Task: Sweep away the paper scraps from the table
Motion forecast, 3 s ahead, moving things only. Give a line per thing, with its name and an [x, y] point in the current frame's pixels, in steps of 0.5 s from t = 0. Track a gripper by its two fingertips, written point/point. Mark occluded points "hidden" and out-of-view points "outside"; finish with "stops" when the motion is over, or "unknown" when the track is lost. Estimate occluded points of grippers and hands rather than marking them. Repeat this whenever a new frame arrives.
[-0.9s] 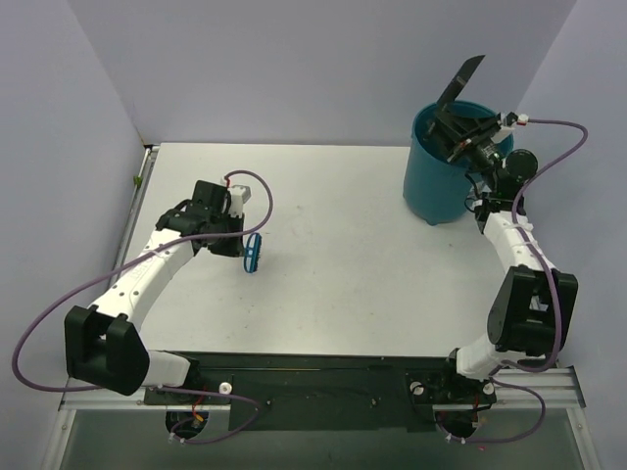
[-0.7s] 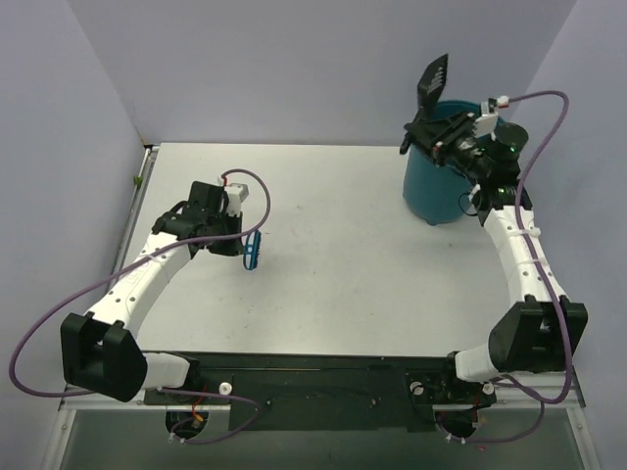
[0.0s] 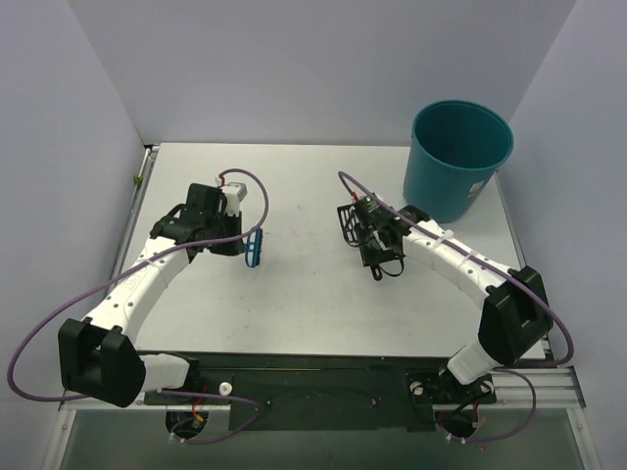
black slotted scoop: [358, 234] [350, 237] [334, 232] stops
small blue hand brush: [249, 247] [250, 248] [251, 248] [271, 247] [288, 233] [291, 237] [294, 241]
robot's left gripper: [241, 249]/[244, 249] [243, 250]/[245, 250] [243, 250]/[245, 250] [261, 249]/[263, 249] [275, 237]/[279, 235] [252, 224]/[276, 214] [237, 268]/[262, 264]
robot's right gripper: [367, 262]/[372, 261] [353, 260]/[357, 259] [346, 251]/[372, 246] [369, 264]/[394, 263] [370, 259]/[393, 260] [370, 257]/[393, 258] [389, 253]/[414, 257]

